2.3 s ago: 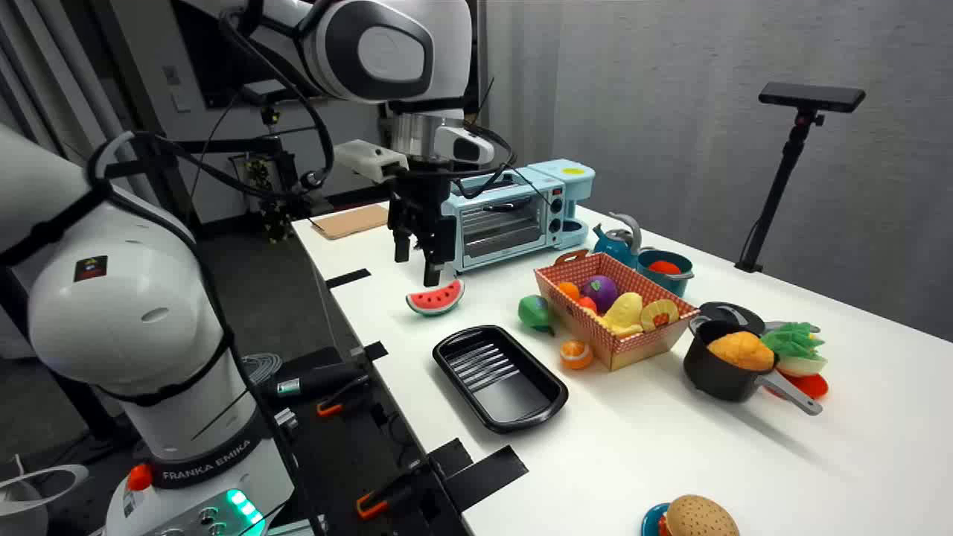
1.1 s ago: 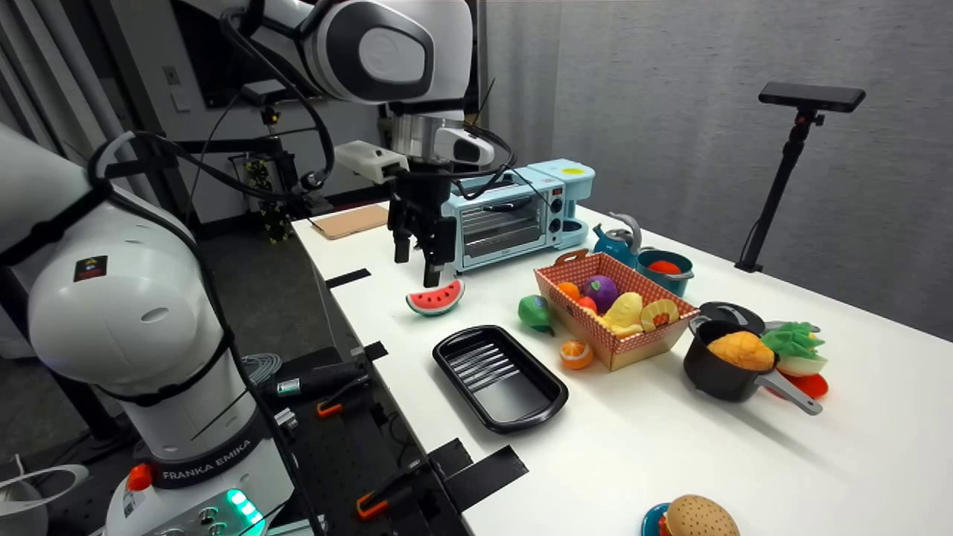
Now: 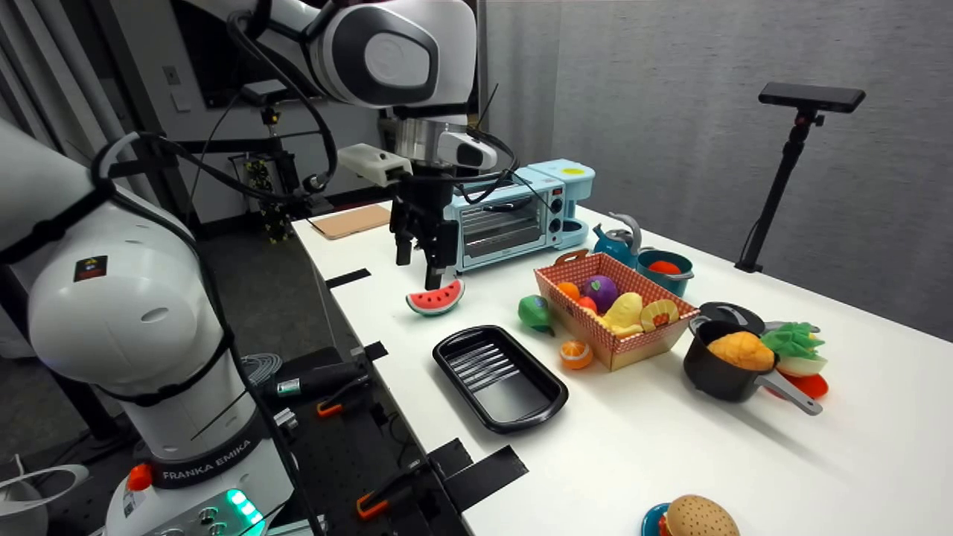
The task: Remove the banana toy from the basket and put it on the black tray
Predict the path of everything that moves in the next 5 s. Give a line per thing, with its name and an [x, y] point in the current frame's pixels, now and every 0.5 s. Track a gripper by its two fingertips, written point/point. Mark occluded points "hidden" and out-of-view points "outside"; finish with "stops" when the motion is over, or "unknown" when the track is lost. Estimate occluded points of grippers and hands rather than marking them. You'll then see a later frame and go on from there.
gripper: [433, 287]/[405, 265] [460, 285]/[431, 263] [506, 276]/[474, 258] [548, 274]/[514, 258] [586, 274]/[550, 258] [609, 281]/[572, 264] [613, 296]/[576, 277] [613, 299]/[576, 280] [630, 285]/[592, 265] [647, 293]/[608, 270] [633, 309]/[596, 286]

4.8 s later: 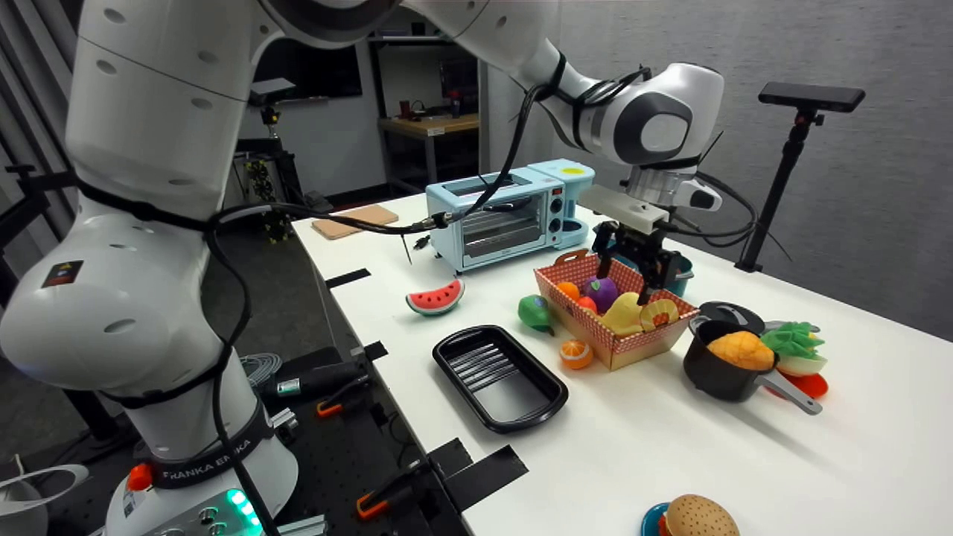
gripper: [641, 303]/[603, 280] [623, 313]/[587, 290] [624, 308]/[589, 286] [628, 313]/[592, 290] [623, 315]/[602, 301] [614, 303]/[613, 303] [614, 296]/[614, 296] [616, 298]/[600, 288] [621, 312]/[587, 290] [627, 313]/[590, 290] [630, 323]/[595, 300]

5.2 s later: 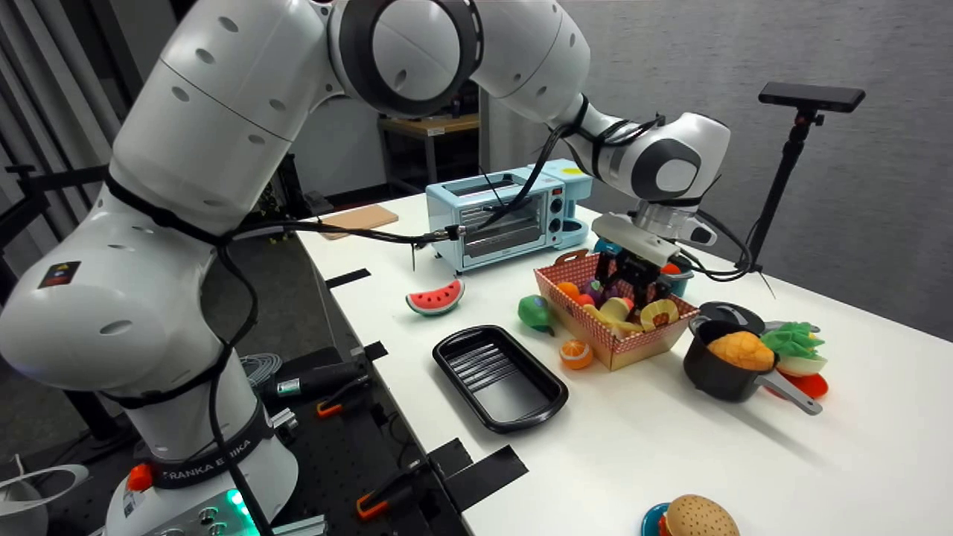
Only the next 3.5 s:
yellow plush banana toy: [614, 319] [616, 309] [605, 280] [581, 254] [548, 274] [506, 302] [484, 314] [493, 333]
gripper: [628, 323]/[601, 306] [622, 305]/[615, 300] [614, 267]/[610, 265] [590, 241]/[586, 238] [559, 261]/[555, 259] [518, 290]/[515, 286] [494, 299]/[489, 293] [489, 307]/[467, 281]

